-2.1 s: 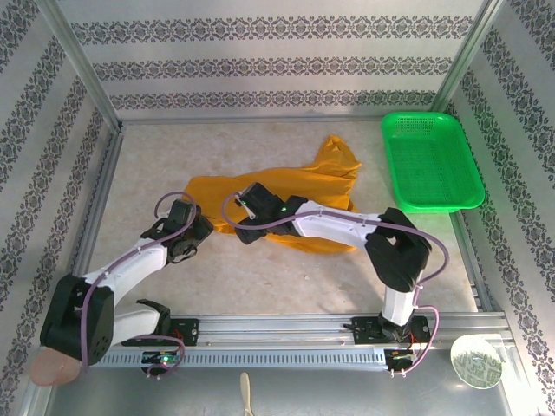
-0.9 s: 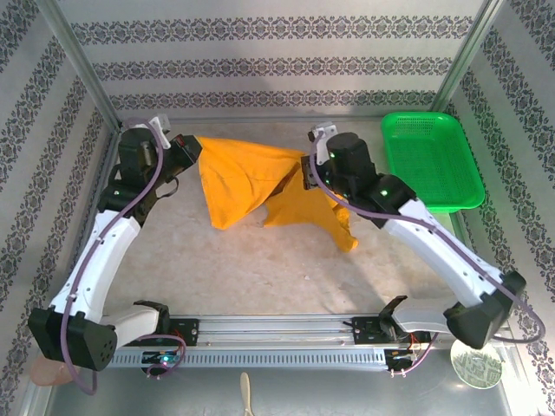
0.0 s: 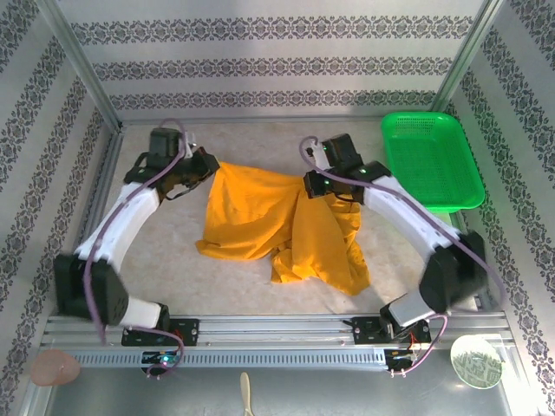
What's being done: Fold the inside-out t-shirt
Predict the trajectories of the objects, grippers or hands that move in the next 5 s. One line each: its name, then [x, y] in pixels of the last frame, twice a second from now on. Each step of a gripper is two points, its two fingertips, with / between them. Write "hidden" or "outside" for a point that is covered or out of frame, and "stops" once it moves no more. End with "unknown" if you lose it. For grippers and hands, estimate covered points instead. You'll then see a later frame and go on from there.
orange t-shirt: [286, 223] [291, 229] [291, 229] [291, 232] [291, 234] [291, 234] [291, 234] [289, 231] [286, 227] [282, 223] [277, 220]
robot's left gripper: [218, 165]/[219, 165] [209, 188]/[222, 181] [215, 229]/[228, 223] [219, 259]/[230, 253] [201, 217]/[216, 209] [209, 219]/[223, 216] [213, 226]/[223, 224] [214, 209]/[215, 209] [194, 180]/[194, 180] [170, 156]/[170, 156] [168, 156]/[168, 156]
robot's right gripper: [307, 183]/[307, 183] [300, 190]/[305, 189] [282, 220]/[294, 217] [322, 237]/[333, 239] [314, 215]/[328, 215] [320, 218]/[343, 220] [332, 218]/[362, 223] [330, 234]/[350, 238] [322, 272]/[341, 274] [337, 270]/[360, 275] [322, 269]/[341, 271]

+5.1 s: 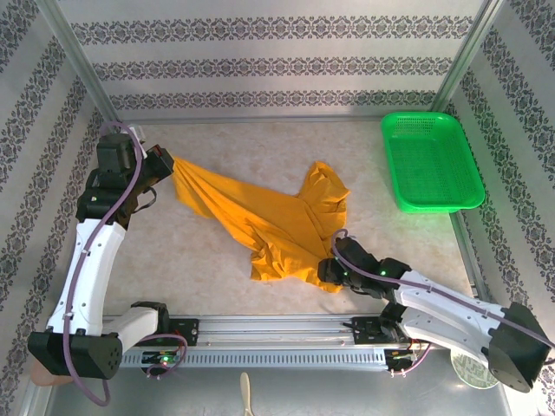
orange t-shirt: [276, 219] [276, 211] [277, 212] [277, 213] [277, 213] [277, 213] [277, 212] [275, 211] [277, 187] [286, 153] [293, 144]
robot's left gripper: [168, 156]/[168, 156] [163, 161]/[163, 161] [177, 180]/[177, 180] [178, 175]/[178, 175] [178, 174]/[178, 174] [178, 174]/[178, 174] [177, 173]/[177, 173] [177, 173]/[177, 173] [168, 142]/[168, 142] [135, 87]/[135, 87] [98, 58]/[98, 57]
robot's right gripper: [322, 269]/[337, 271] [346, 234]/[347, 234] [340, 176]/[358, 181] [318, 264]/[337, 265] [306, 264]/[324, 265] [307, 262]/[323, 263] [302, 253]/[320, 254] [313, 258]/[315, 258] [369, 171]/[370, 171] [411, 119]/[411, 119] [460, 77]/[460, 77]

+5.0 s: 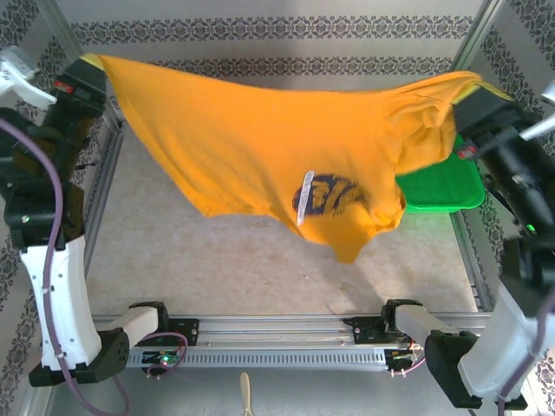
orange t-shirt: [293, 144] [294, 134] [296, 133] [294, 147] [278, 145] [284, 73] [288, 167] [276, 202] stops
robot's left gripper: [97, 57]/[97, 57] [138, 93]/[139, 93] [126, 90]/[126, 90] [100, 51]/[100, 51] [158, 65]/[158, 65] [141, 32]/[141, 32] [176, 198]/[176, 197] [167, 216]/[167, 216] [146, 226]/[160, 212] [175, 178]/[188, 165] [213, 154]/[224, 145]
robot's right gripper: [461, 77]/[462, 77] [406, 95]/[407, 95] [426, 89]/[427, 89] [469, 53]/[469, 54] [382, 32]/[383, 32] [395, 28]/[395, 28] [343, 240]/[343, 241] [344, 254]/[345, 255] [346, 236]/[360, 245] [344, 190]/[356, 200] [331, 178]/[343, 188]

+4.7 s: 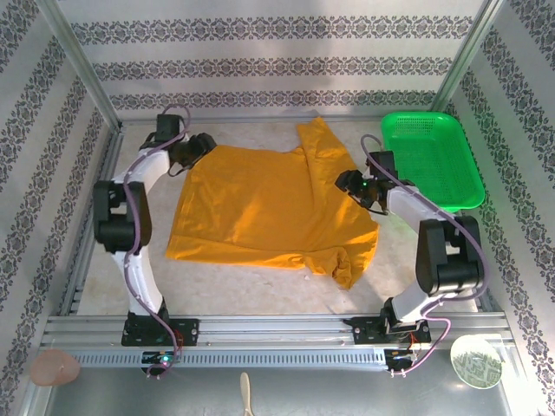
orange t-shirt: [276, 205] [276, 205] [265, 197] stops
robot's left gripper: [201, 157]/[213, 147] [210, 153]/[219, 143] [185, 153]/[193, 143] [185, 154]/[193, 144] [186, 154]/[194, 144] [187, 154]/[194, 144] [187, 154]/[194, 144] [187, 154]/[193, 145] [185, 144]/[193, 131] [189, 203]/[202, 189] [180, 238]/[196, 223]
robot's right gripper: [339, 183]/[350, 193] [332, 176]/[344, 186] [335, 161]/[346, 171] [307, 109]/[325, 114] [313, 133]/[331, 137] [310, 135]/[317, 138] [324, 137]/[324, 137] [336, 131]/[336, 131] [330, 121]/[345, 127] [343, 226]/[359, 233] [334, 247]/[350, 251]

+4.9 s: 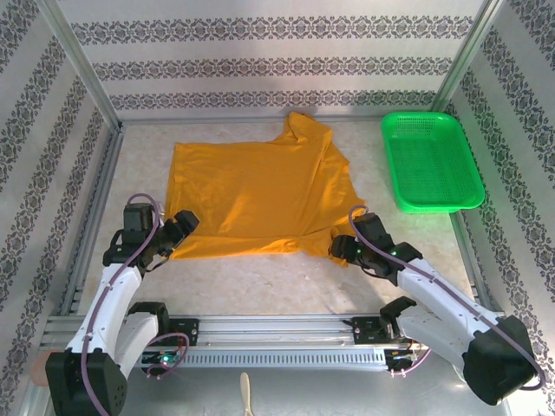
robot's right gripper: [336, 246]/[351, 251] [347, 248]/[348, 248] [364, 261]/[373, 268] [341, 277]/[349, 279] [311, 286]/[324, 286] [315, 287]/[320, 287] [309, 296]/[310, 296] [321, 287]/[333, 288] [332, 295]/[348, 296] [325, 301]/[342, 301] [338, 297]/[339, 297]

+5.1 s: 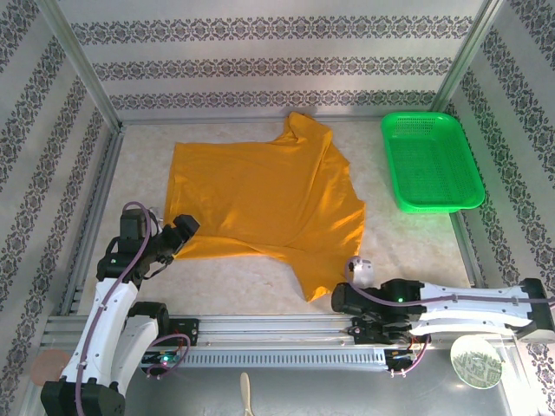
robot's left gripper: [182, 243]/[198, 226] [170, 260]/[186, 240] [161, 248]/[177, 231] [160, 235]/[175, 227] [163, 236]/[174, 231] [169, 235]/[169, 235] [156, 215]/[156, 214] [159, 246]/[169, 238] [159, 265]/[169, 256] [161, 257]/[171, 249] [167, 249]/[167, 249]
robot's right gripper: [342, 294]/[343, 294] [354, 282]/[355, 282] [349, 285]/[349, 285] [348, 285]/[348, 286] [347, 286]/[348, 286] [347, 286]/[348, 286] [353, 273]/[354, 273] [355, 268]/[356, 268] stops

